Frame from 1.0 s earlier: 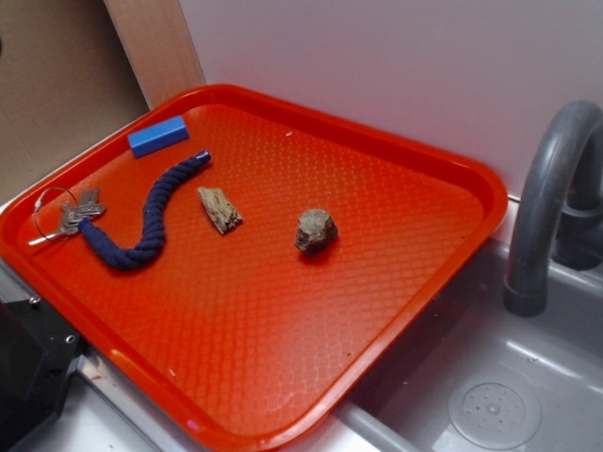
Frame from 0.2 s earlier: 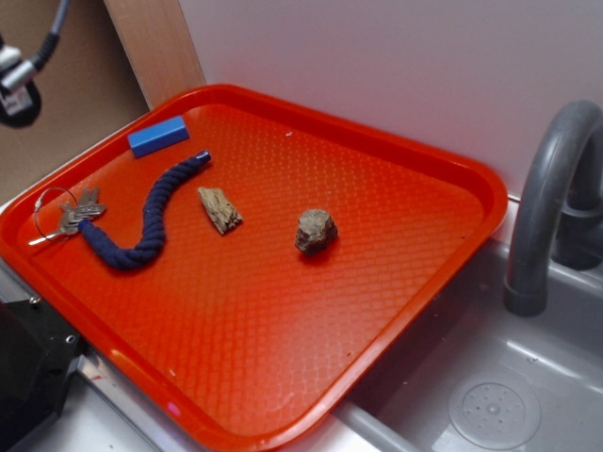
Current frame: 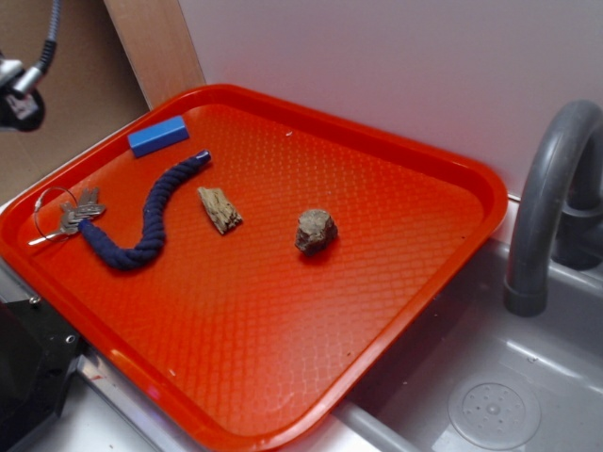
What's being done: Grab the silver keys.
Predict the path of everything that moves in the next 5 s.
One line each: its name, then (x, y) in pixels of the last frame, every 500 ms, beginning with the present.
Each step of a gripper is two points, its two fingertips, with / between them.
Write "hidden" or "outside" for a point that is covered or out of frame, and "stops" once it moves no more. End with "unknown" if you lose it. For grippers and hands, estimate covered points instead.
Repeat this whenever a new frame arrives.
silver keys on wire ring: (70, 215) (70, 215) (70, 215) (70, 215) (70, 215) (68, 210) (60, 187) (52, 164) (94, 92) (155, 22) (132, 9)
robot's right gripper: outside/(16, 117) outside/(37, 123) outside/(56, 168) outside/(45, 189) outside/(60, 206) (51, 221)/(109, 219) (58, 225)/(85, 224) (27, 177)/(43, 176) (89, 44)/(102, 49) outside outside

